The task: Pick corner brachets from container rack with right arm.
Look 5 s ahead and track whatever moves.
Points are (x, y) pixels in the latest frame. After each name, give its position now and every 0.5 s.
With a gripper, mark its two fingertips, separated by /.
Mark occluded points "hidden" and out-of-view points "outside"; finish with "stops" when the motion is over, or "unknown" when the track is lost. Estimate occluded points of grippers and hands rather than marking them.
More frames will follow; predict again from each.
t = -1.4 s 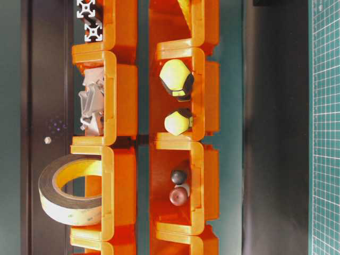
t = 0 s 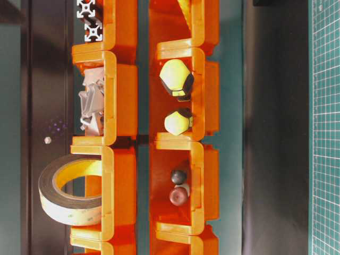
grey metal corner bracket: (93, 113) (93, 113) (93, 113) (93, 113) (92, 113) (91, 112) (44, 99) (19, 67) (4, 31) (157, 55) (281, 92)
black robot gripper: (20, 23)/(23, 19) (40, 70)/(43, 64) (63, 106)/(67, 98) (84, 112)/(87, 102) (90, 114)/(92, 105) (89, 113)/(91, 106) (45, 100)/(46, 95) outside outside outside (279, 110)/(284, 94)

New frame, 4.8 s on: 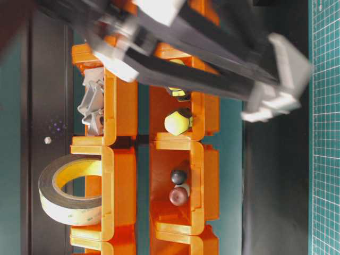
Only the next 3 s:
grey metal corner bracket: (282, 80) (280, 114) hidden hidden hidden hidden hidden
black robot gripper: (280, 100)/(284, 85) (276, 126)/(283, 109) (233, 128)/(242, 111) (190, 130)/(201, 113) outside outside outside

